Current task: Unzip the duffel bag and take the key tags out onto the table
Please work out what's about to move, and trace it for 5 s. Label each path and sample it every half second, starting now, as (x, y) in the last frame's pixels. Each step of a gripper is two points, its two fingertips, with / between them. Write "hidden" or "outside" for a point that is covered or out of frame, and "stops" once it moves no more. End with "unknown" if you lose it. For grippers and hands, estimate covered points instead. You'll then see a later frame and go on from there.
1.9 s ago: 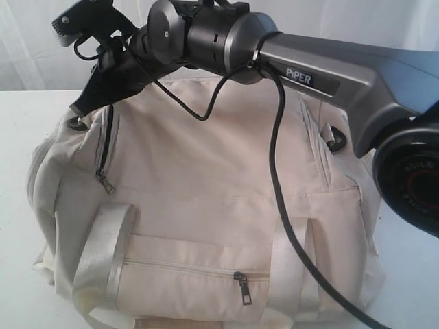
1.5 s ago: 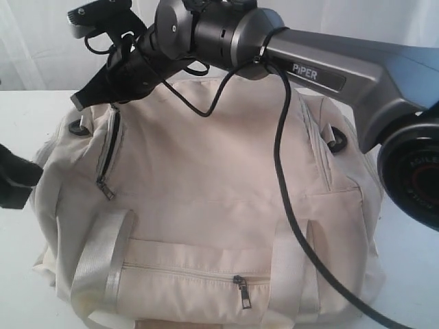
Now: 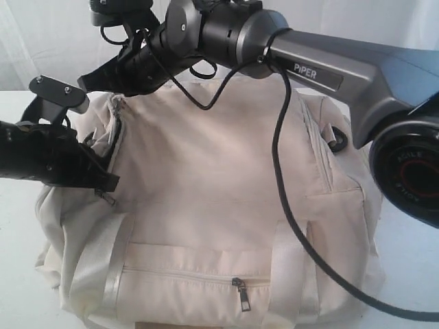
robot's left gripper: (106, 170)/(112, 172) (104, 172)/(110, 174) (104, 173)/(110, 175) (104, 173)/(110, 175) (104, 173)/(110, 176) (104, 174)/(110, 176) (106, 178)/(111, 180) (106, 182)/(112, 184) stops
robot's right gripper: (118, 84)/(119, 84) (129, 93)/(129, 93) (138, 151)/(148, 123) (132, 145)/(142, 120) (151, 130)/(151, 129) (141, 113)/(141, 112) (133, 90)/(134, 90) (154, 72)/(154, 71) (181, 74)/(182, 74) (215, 81)/(215, 81) (255, 77)/(256, 76)

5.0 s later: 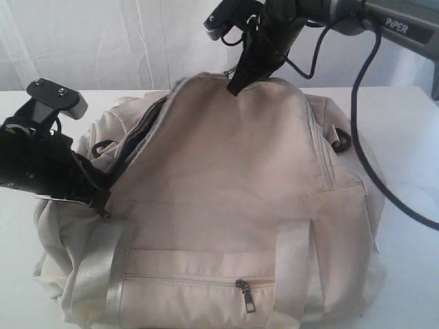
beige duffel bag: (211, 207) (214, 208) (215, 207) (215, 207) (215, 208) (214, 209) (212, 209) (212, 213) stops
robot's left gripper: (107, 184)/(112, 186) (106, 177)/(112, 179) (112, 110)/(152, 128) (163, 59)/(192, 80) (172, 76)/(193, 105) (177, 105)/(179, 108) (168, 113)/(171, 116) (167, 115)/(169, 118) (167, 118)/(169, 120) (161, 109)/(175, 125) (220, 68)/(229, 85)
robot's right gripper: (255, 77)/(256, 76) (273, 85)/(274, 84) (246, 84)/(247, 84) (241, 83)/(241, 83) (250, 83)/(251, 82) (300, 79)/(300, 79) (342, 88)/(343, 88) (349, 129)/(350, 129) (350, 172)/(351, 172) (352, 153)/(353, 152) (347, 157)/(348, 157)

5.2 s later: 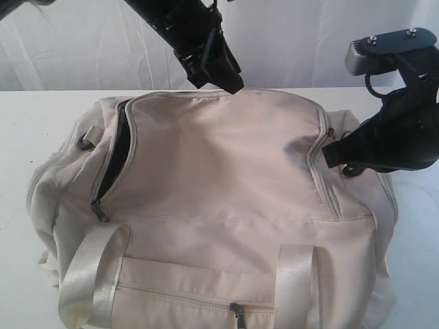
robot's left gripper: (239, 74)/(246, 90) (291, 84)/(296, 119) (293, 116)/(294, 121) (282, 106)/(284, 109) (278, 106)/(280, 109) (271, 115)/(273, 118) (263, 101)/(268, 112) (261, 94)/(263, 96) (220, 165)/(222, 168) outside outside
robot's right gripper: (348, 159)/(349, 159) (348, 161)/(349, 161) (347, 164)/(348, 164) (336, 195)/(337, 195) (366, 244)/(367, 244) (348, 257)/(384, 241) (344, 256)/(387, 236) (357, 259)/(402, 239) (415, 217)/outside (403, 212)/outside (389, 214)/outside

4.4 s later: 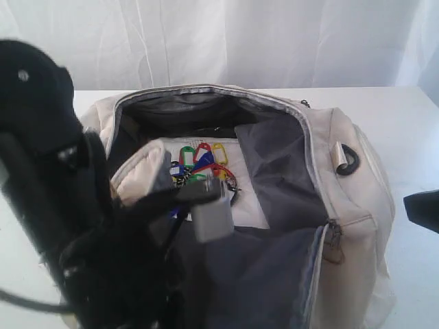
ring of colourful key tags: (196, 179) (196, 179) (196, 179) (196, 179) (196, 179) (196, 179) (196, 179) (196, 179) (196, 182) (188, 183) (197, 162)
robot's left gripper: outside outside outside (215, 199)/(217, 202) (153, 274)/(154, 277) (115, 264)/(117, 267) (203, 156)/(204, 158) (202, 179)/(207, 206) (204, 187)/(207, 218) (202, 209)/(203, 215) (209, 165)/(210, 171)
robot's right gripper: (406, 212)/outside (395, 213)/outside (322, 213)/(359, 194) (280, 264)/(295, 256) (288, 297)/(302, 290) (332, 230)/(332, 230) (408, 156)/(408, 156) (410, 169)/(410, 169) stops

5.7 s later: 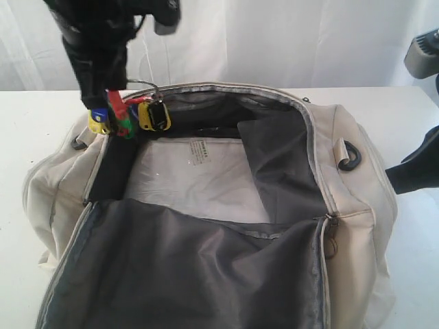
ring of colourful key tags: (129, 113) (38, 139) (25, 198) (36, 218) (36, 219) (36, 220) (35, 220) (30, 222) stops
robot's left gripper: (115, 76)/(117, 84) outside/(3, 66) (47, 176)/(51, 180) (50, 173)/(67, 184) (15, 117)/(25, 120) outside outside outside outside outside outside
robot's right gripper: (409, 170)/(409, 170) (409, 170)/(409, 170) (407, 170)/(407, 170) (403, 169)/(403, 169) (402, 169)/(402, 169) (399, 163)/(399, 163) (392, 140)/(392, 140) (391, 138)/(391, 138) (390, 136)/(390, 136) (389, 131)/(389, 131) (389, 130)/(389, 130)

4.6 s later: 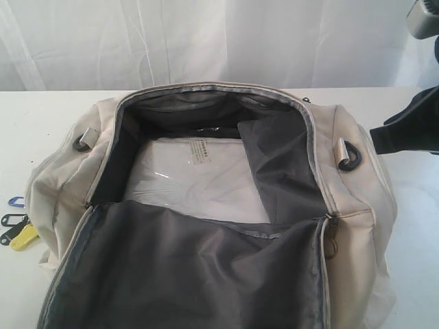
robot's right gripper: (389, 131)/(389, 131) (389, 130)/(389, 130) (389, 130)/(389, 130) (388, 130)/(388, 130) (435, 112)/(435, 112) outside outside outside stops

